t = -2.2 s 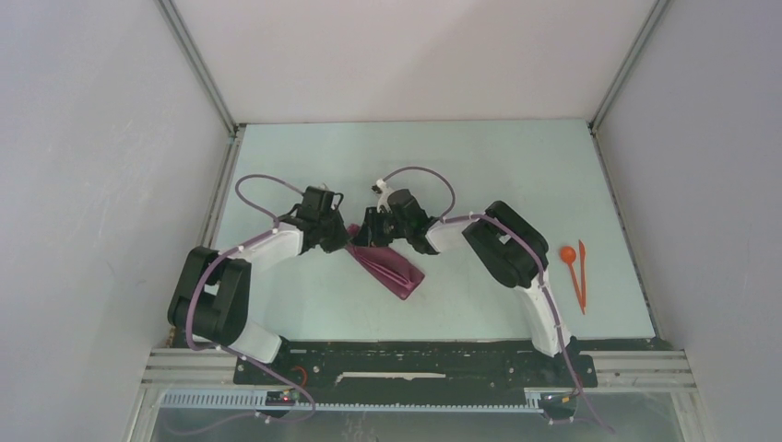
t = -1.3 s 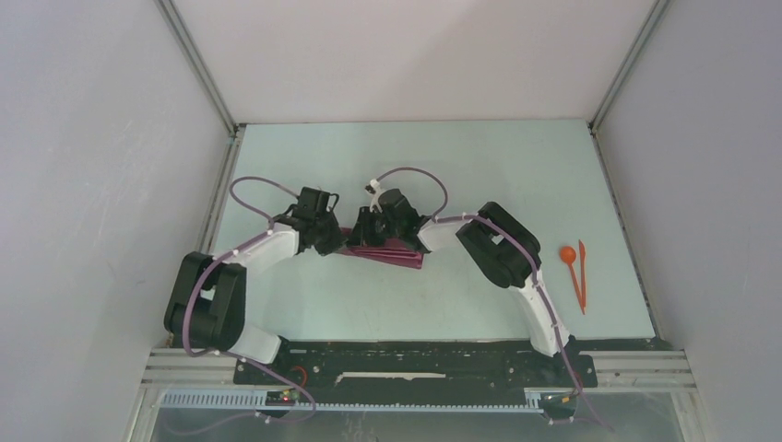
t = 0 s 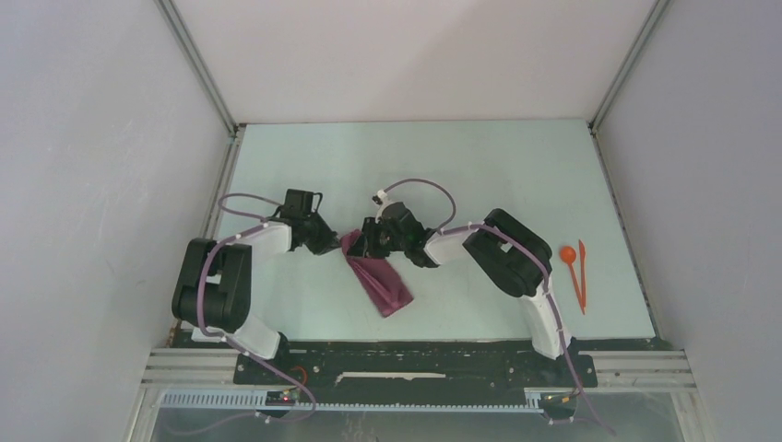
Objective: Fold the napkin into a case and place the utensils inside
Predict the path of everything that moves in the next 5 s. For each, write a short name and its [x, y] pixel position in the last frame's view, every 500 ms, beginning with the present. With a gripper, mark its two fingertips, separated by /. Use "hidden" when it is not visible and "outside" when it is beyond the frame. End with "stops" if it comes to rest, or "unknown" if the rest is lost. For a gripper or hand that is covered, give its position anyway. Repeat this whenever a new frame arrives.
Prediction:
robot's left gripper: [340, 244]/[340, 244] [340, 246]/[341, 245] [338, 248]/[342, 245] [342, 252]/[346, 250] [343, 245]/[349, 244] [345, 245]/[349, 244] [346, 246]/[346, 246] [348, 247]/[348, 247] [345, 246]/[345, 246] [332, 240]/[346, 234] [323, 252]/[336, 245]

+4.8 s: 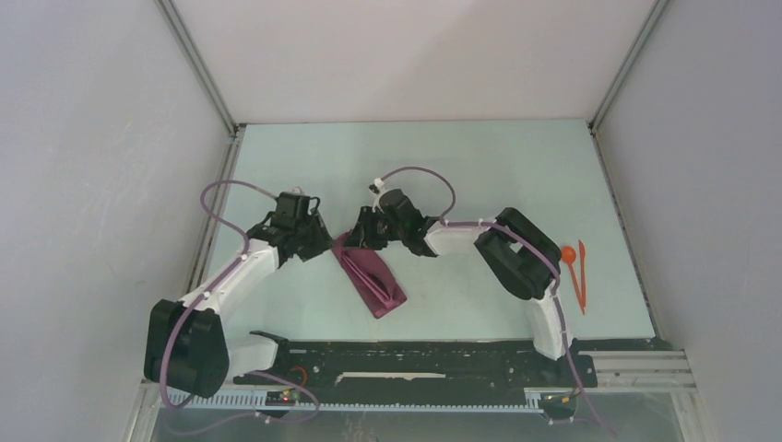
robot's left gripper: [322, 250]/[334, 244] [331, 270]/[342, 263] [345, 278]/[347, 276] [348, 281]/[350, 280] [351, 284]/[352, 283] [352, 286]/[353, 285] [353, 286]/[354, 285] [356, 288]/[356, 287] [359, 288]/[359, 288] [360, 289]/[360, 289] [337, 274]/[340, 271]
robot's right gripper: [345, 244]/[350, 245] [372, 266]/[384, 261] [377, 284]/[389, 272] [376, 281]/[384, 272] [374, 288]/[384, 276] [369, 289]/[381, 275] [370, 290]/[378, 280] [374, 284]/[374, 284] [369, 286]/[369, 286] [367, 286]/[367, 286] [361, 284]/[361, 284]

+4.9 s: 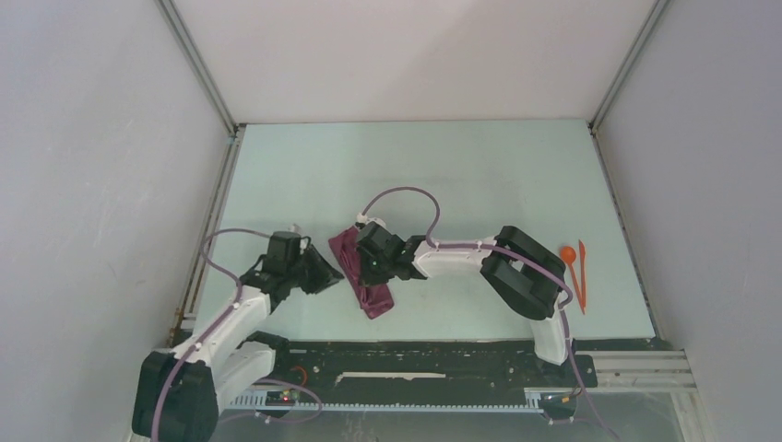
robot's left gripper: [338, 279]/[342, 276] [347, 254]/[347, 254] [342, 247]/[342, 247] [350, 249]/[350, 249] [344, 253]/[344, 253] [341, 253]/[341, 253] [341, 253]/[341, 253] [341, 253]/[341, 253] [342, 252]/[342, 252] [342, 252]/[342, 252] [330, 242]/[341, 234]
robot's right gripper: [361, 284]/[361, 284] [359, 284]/[359, 284] [358, 284]/[358, 284] [357, 284]/[358, 284] [356, 289]/[365, 286] [342, 287]/[354, 284] [354, 299]/[364, 295] [340, 283]/[360, 269] [349, 291]/[360, 280] [363, 282]/[364, 282] [365, 289]/[365, 289]

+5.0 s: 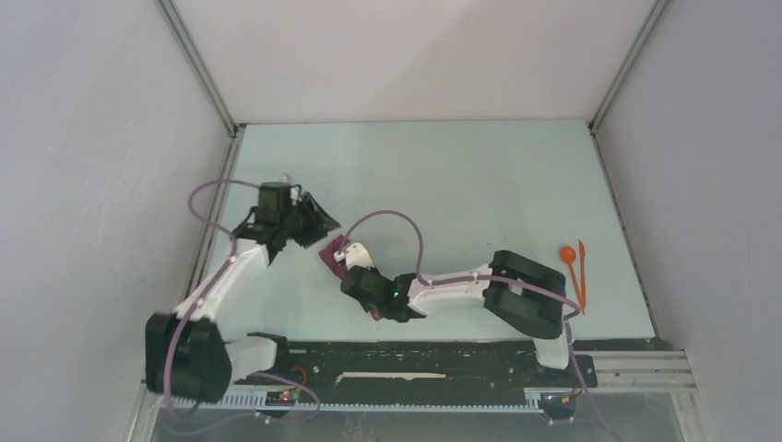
maroon cloth napkin: [358, 276] [363, 274] [376, 271] [389, 268] [399, 265] [396, 258] [396, 258] [396, 258] [398, 253] [403, 240] [411, 222]
robot's left gripper: [327, 233]/[338, 225] [305, 221]/[319, 211] [327, 242]/[340, 233] [366, 244]/[378, 237] [393, 231]/[394, 230] [383, 228]/[385, 226] [379, 212]/[385, 208] [369, 221]/[378, 214] [368, 200]/[385, 190] [370, 212]/[390, 202] [368, 223]/[385, 215]
robot's right gripper: [365, 289]/[365, 289] [370, 283]/[370, 283] [396, 276]/[396, 276] [420, 263]/[426, 270] [399, 284]/[413, 281] [415, 304]/[431, 300] [391, 286]/[406, 285] [405, 289]/[422, 289] [393, 299]/[416, 299] [424, 234]/[444, 242] [451, 211]/[472, 217]

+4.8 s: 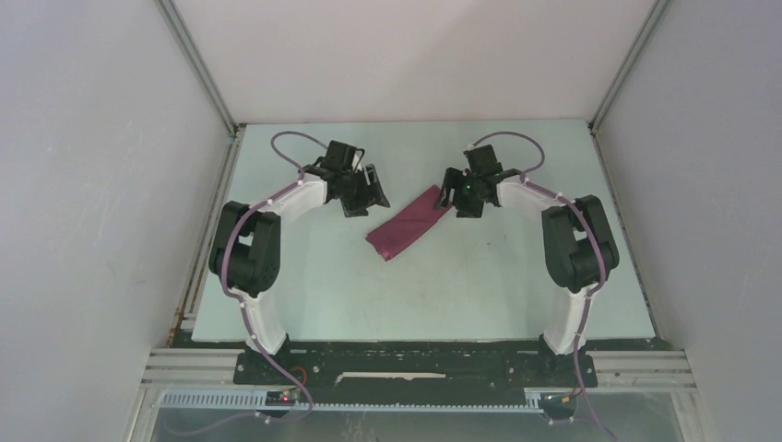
maroon cloth napkin: [409, 222] [416, 222] [441, 232] [457, 239] [451, 232] stops
robot's left gripper: [368, 213]/[388, 205] [381, 235]/[389, 231] [453, 272]/[462, 267] [409, 263]/[422, 252] [399, 258]/[414, 249] [394, 241]/[411, 235] [376, 235]/[395, 234] [370, 231]/[394, 244] [356, 230]/[384, 245] stops
robot's right gripper: [437, 208]/[457, 214] [466, 214]/[488, 218] [460, 217]/[478, 224] [424, 203]/[434, 215] [412, 191]/[423, 203] [429, 234]/[441, 242] [441, 236]/[465, 241] [562, 245]/[588, 253] [572, 267]/[588, 266] [571, 271]/[581, 270] [572, 273]/[574, 272]

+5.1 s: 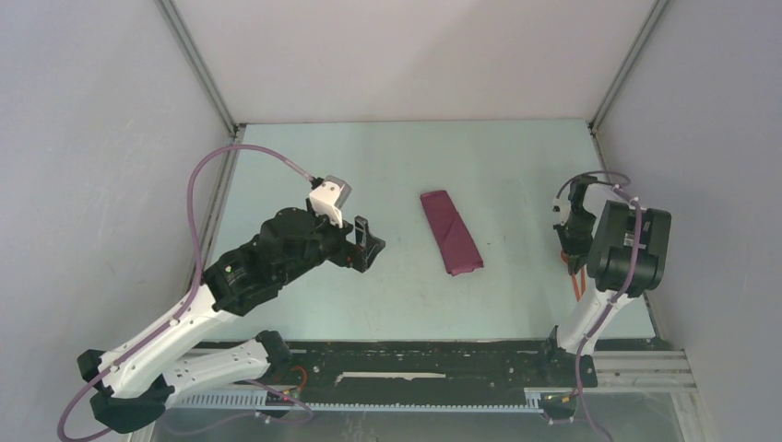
orange plastic spoon: [572, 276] [509, 207] [448, 181] [442, 188] [440, 199] [446, 213] [451, 224] stops
robot's right gripper: [572, 272]/[572, 272] [524, 194]/[524, 194] [449, 173]/[449, 173] [443, 182]/[443, 182] [442, 205]/[442, 205] [447, 216]/[447, 216] [451, 219]/[451, 219] [454, 217]/[456, 216] [502, 214]/[516, 210] [579, 255]/[597, 258] [578, 271]/[593, 274]

